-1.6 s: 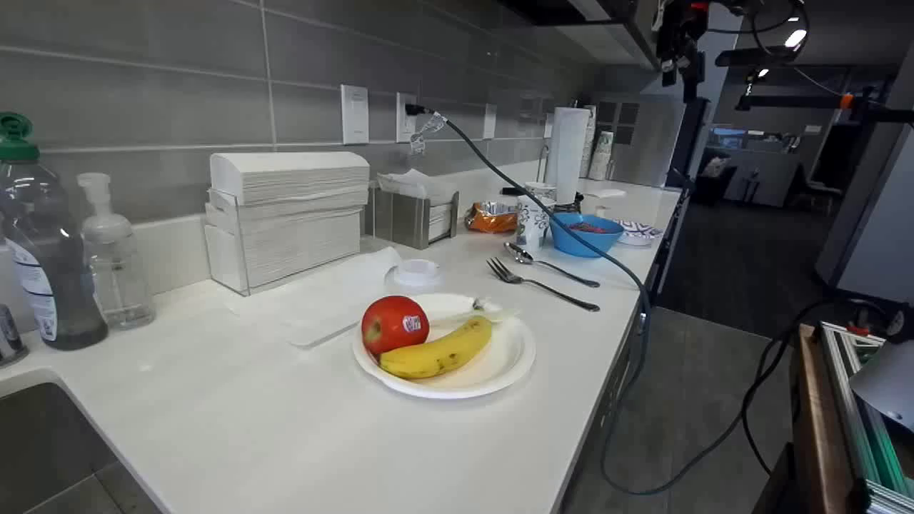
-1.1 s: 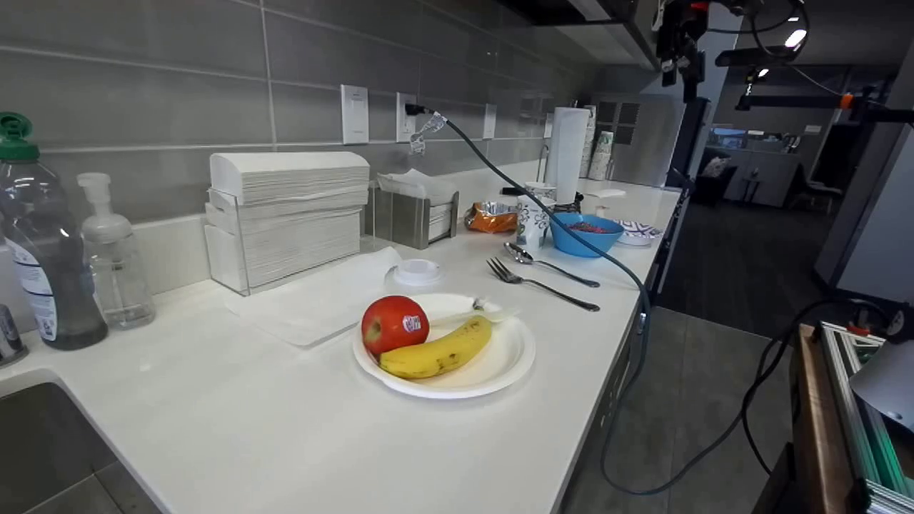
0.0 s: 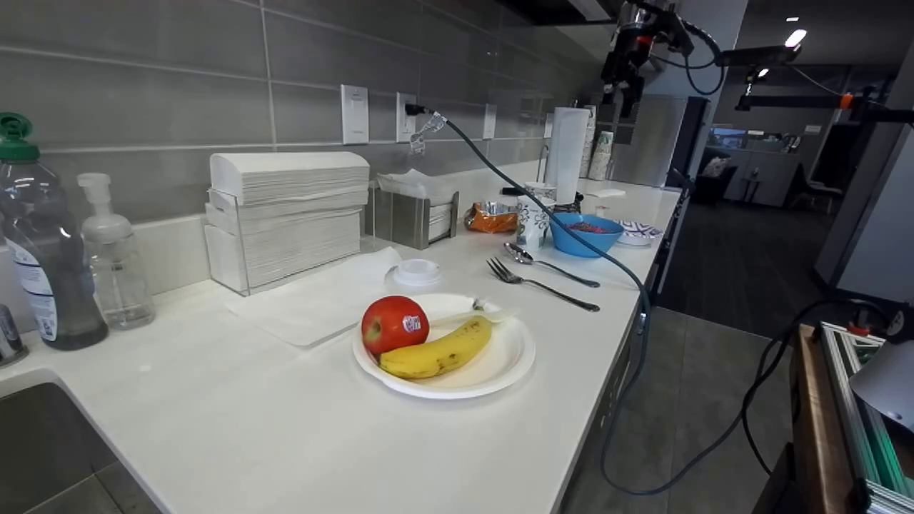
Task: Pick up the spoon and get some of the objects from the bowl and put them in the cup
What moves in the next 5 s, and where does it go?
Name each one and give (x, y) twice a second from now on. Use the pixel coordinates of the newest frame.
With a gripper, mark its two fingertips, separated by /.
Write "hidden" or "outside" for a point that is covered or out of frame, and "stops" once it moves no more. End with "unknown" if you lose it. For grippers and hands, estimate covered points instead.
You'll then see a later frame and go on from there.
gripper: (620, 119)/(605, 107) (596, 140)/(581, 132) (588, 144)/(574, 136) (572, 164)/(559, 159) (561, 170)/(550, 166) (555, 174)/(545, 169) (550, 179)/(541, 175) (547, 181)/(539, 177) (544, 181)/(538, 178) (540, 179)/(539, 179) (541, 168)/(540, 168)

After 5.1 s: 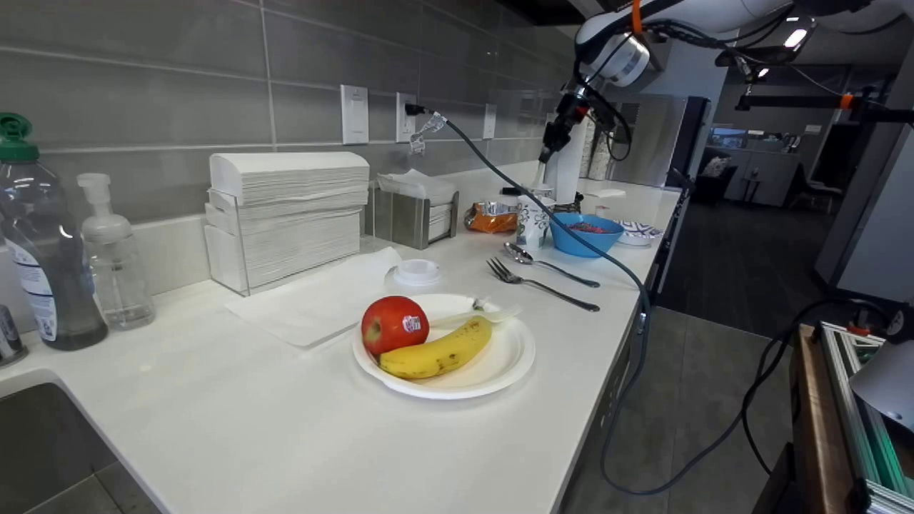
white plastic spoon: (536, 188) (544, 167) (579, 160) (598, 168) (606, 182) (604, 200) (602, 213) (597, 217) stops
gripper: (542, 162)/(541, 162) (555, 140)/(554, 139) (586, 133)/(586, 132) (614, 147)/(614, 146) (608, 154)/(607, 154) (606, 175)/(606, 174) (601, 187)/(601, 186) (596, 191)/(596, 191) (592, 198)/(591, 198) (591, 204)/(591, 203) (596, 198)/(596, 197)

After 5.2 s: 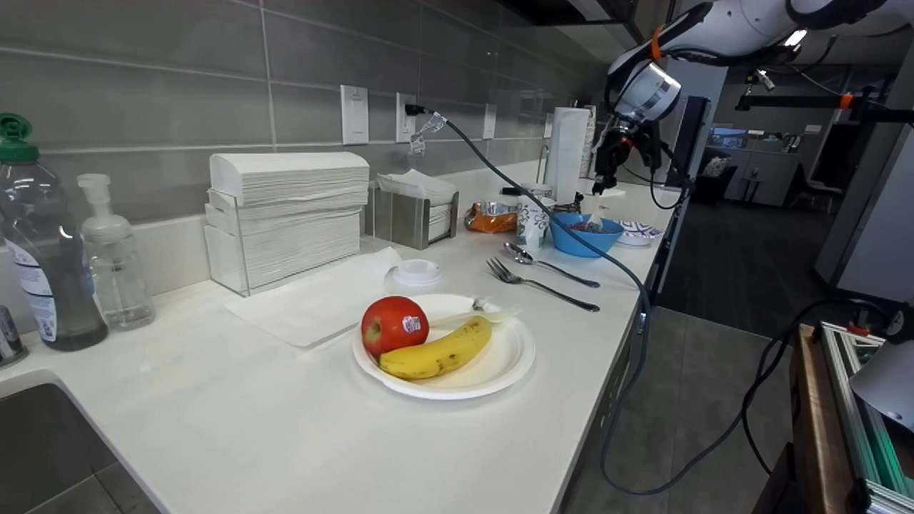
white plastic spoon: (593, 217) (586, 206) (583, 193) (578, 173) (572, 158) (568, 158) (563, 158) (555, 162) (547, 167) stops
gripper: (596, 194)/(596, 193) (595, 185)/(595, 184) (595, 175)/(595, 174) (594, 161)/(594, 159) (590, 144)/(590, 143) (589, 141)/(589, 139) (585, 147)/(585, 145) (577, 154)/(577, 153) stops

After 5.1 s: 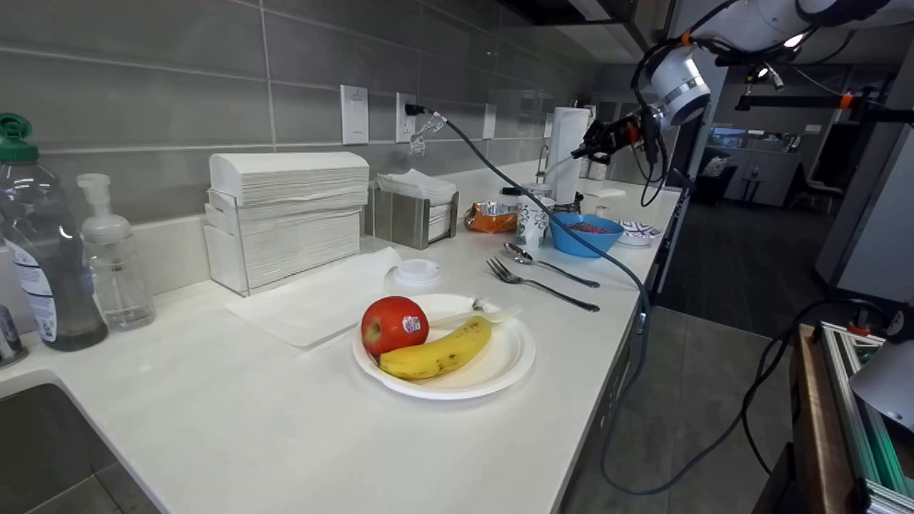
white plastic spoon: (551, 168) (554, 170) (553, 171) (551, 172) (551, 172) (550, 172) (550, 168) (551, 165) (553, 163) (555, 157) (582, 153)
gripper: (572, 157)/(572, 156) (574, 155)/(574, 154) (572, 155)/(572, 154) (569, 155)/(568, 154) (568, 154)/(567, 153) (568, 152)/(567, 151) (567, 149)/(566, 148) (569, 142)/(568, 141) (569, 141)/(568, 141) (571, 136)/(570, 135) (598, 129)/(597, 128)

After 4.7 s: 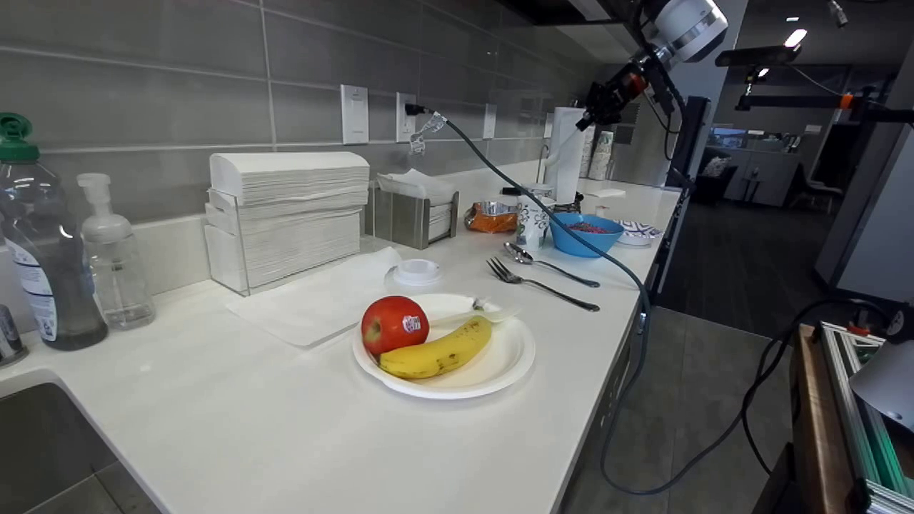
white plastic spoon: (560, 148) (599, 157) (611, 172) (608, 189) (598, 208) (592, 218) stops
gripper: (579, 129)/(578, 128) (618, 135)/(617, 133) (632, 149)/(632, 148) (618, 164)/(618, 163) (605, 184)/(604, 183) (598, 194)/(597, 194) (599, 199)/(598, 198) (601, 201)/(600, 200) (604, 205)/(601, 202) (610, 203)/(596, 191) (631, 172)/(614, 164)

